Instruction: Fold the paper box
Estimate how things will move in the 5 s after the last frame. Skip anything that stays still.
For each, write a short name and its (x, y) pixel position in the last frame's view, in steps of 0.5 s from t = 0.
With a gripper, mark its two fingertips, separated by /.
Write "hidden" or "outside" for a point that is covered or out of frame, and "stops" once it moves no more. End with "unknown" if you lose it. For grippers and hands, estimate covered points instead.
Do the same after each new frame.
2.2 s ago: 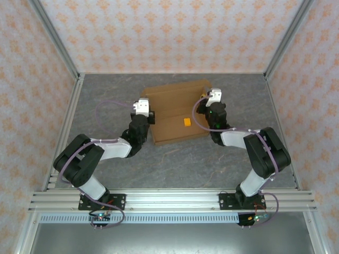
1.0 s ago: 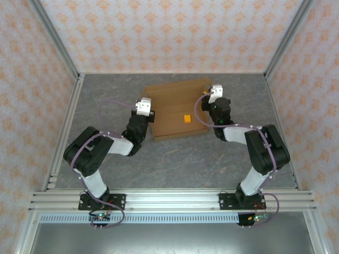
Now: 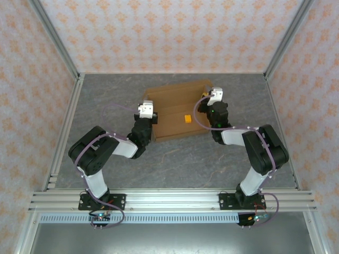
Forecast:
brown cardboard box: (179, 110) (179, 99) (180, 92) (179, 90) (178, 89) (177, 89) (177, 92) (177, 94) (178, 94) (177, 95) (177, 98)
small orange block: (188, 119) (186, 113) (185, 109) (184, 108) (183, 109) (182, 109) (183, 111) (184, 111) stops
robot's left gripper: (147, 103)/(148, 103) (135, 102)/(146, 102) (131, 85)/(144, 88) (142, 75)/(151, 80) (152, 69)/(160, 75) (156, 69)/(159, 72) (155, 70)/(157, 73) (153, 74)/(153, 74) (150, 79)/(150, 79) (148, 83)/(148, 83) (149, 87)/(149, 87)
robot's right gripper: (205, 94)/(205, 94) (208, 93)/(208, 93) (208, 91)/(208, 91) (209, 90)/(209, 90) (208, 90)/(208, 90) (208, 90)/(208, 90) (208, 89)/(208, 89) (208, 88)/(208, 88) (208, 83)/(208, 83) (206, 83)/(206, 83) (206, 85)/(206, 85)

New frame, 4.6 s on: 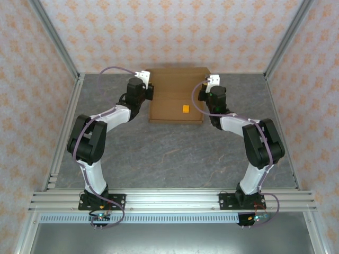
brown cardboard box: (177, 95) (177, 99) (178, 102) (179, 104) (179, 106) (181, 108) (182, 111) stops
small orange block: (186, 109) (186, 111) (187, 112) (187, 113) (188, 114) stops
robot's left gripper: (148, 83)/(148, 83) (148, 88)/(149, 88) (149, 93)/(149, 93) (149, 94)/(149, 94) (150, 96)/(150, 96) (151, 99)/(151, 99) (151, 102)/(151, 102) stops
robot's right gripper: (206, 83)/(206, 83) (205, 85)/(205, 85) (205, 89)/(205, 89) (205, 90)/(205, 90) (205, 92)/(205, 92) (207, 95)/(207, 95) (207, 97)/(207, 97) (207, 99)/(207, 99) (206, 103)/(212, 104) (211, 104)/(218, 105) (207, 84)/(217, 83)

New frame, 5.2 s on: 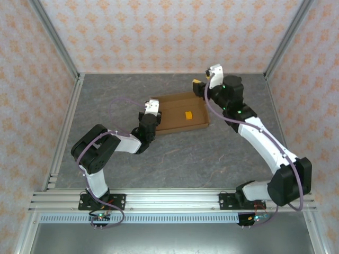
robot's left gripper: (151, 104)/(151, 104) (151, 104)/(151, 104) (151, 104)/(151, 104) (151, 104)/(151, 104) (150, 104)/(151, 104) (150, 104)/(151, 104) (147, 108)/(151, 108) (140, 111)/(147, 111) (124, 112)/(134, 111) (139, 90)/(149, 90) (149, 102)/(158, 103)
robot's right gripper: (195, 81)/(207, 76) (184, 94)/(193, 85) (184, 99)/(191, 89) (185, 101)/(191, 91) (187, 102)/(191, 93) (187, 103)/(190, 96) (188, 103)/(190, 98) (188, 103)/(190, 99) (188, 106)/(191, 102) (186, 117)/(190, 111) (187, 128)/(191, 121)

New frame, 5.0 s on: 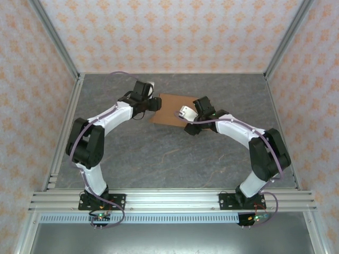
robot's left gripper: (149, 102)/(158, 102) (151, 109)/(160, 110) (151, 110)/(160, 111) (152, 111)/(160, 111) (153, 117)/(161, 117) (144, 121)/(156, 121) (148, 107)/(160, 109) (153, 109)/(164, 113) (154, 111)/(163, 113) (157, 113)/(161, 113) (156, 113)/(160, 113)
robot's right gripper: (187, 128)/(191, 121) (183, 127)/(190, 119) (206, 113)/(216, 114) (204, 115)/(212, 117) (203, 108)/(210, 111) (206, 96)/(215, 98) (199, 123)/(208, 128) (192, 122)/(196, 126) (192, 119)/(193, 120) (192, 119)/(193, 120) (192, 116)/(192, 116)

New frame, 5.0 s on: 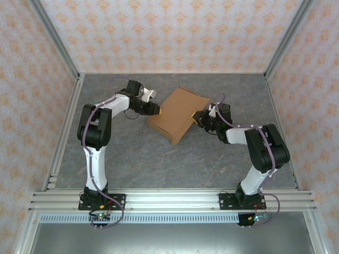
brown cardboard box: (179, 115) (178, 115) (179, 115) (180, 113) (181, 111) (182, 111) (182, 110) (180, 110) (178, 108) (177, 107) (174, 107)
robot's left gripper: (156, 113)/(160, 113) (157, 114)/(160, 114) (157, 115)/(161, 115) (159, 116)/(163, 116) (164, 122)/(168, 121) (164, 124)/(169, 124) (160, 120)/(167, 120) (149, 106)/(159, 109) (166, 112)/(176, 120) (169, 114)/(178, 123) (168, 113)/(176, 122)
robot's right gripper: (192, 116)/(192, 116) (191, 114)/(192, 115) (192, 113)/(192, 114) (190, 108)/(191, 108) (190, 101)/(190, 102) (187, 100)/(188, 101) (185, 99)/(186, 100) (181, 96)/(182, 98) (178, 95)/(179, 97) stops

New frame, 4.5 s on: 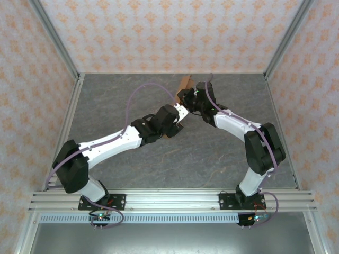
brown cardboard box: (177, 107) (174, 107) (170, 107) (168, 107) (168, 108) (169, 108) (170, 107) (171, 108) (172, 110) stops
robot's left gripper: (169, 114)/(178, 123) (168, 113)/(176, 122) (165, 112)/(171, 117) (164, 116)/(173, 125) (164, 114)/(174, 123) (142, 101)/(155, 103) (148, 99)/(155, 98) (153, 100)/(156, 99) (154, 109)/(156, 109) stops
robot's right gripper: (178, 94)/(179, 96) (177, 94)/(179, 96) (178, 96)/(179, 98) (179, 101)/(179, 102) (182, 108)/(183, 109) (184, 109)/(187, 115) (185, 109)/(187, 112) (186, 107)/(187, 108) (187, 110)/(187, 111) stops

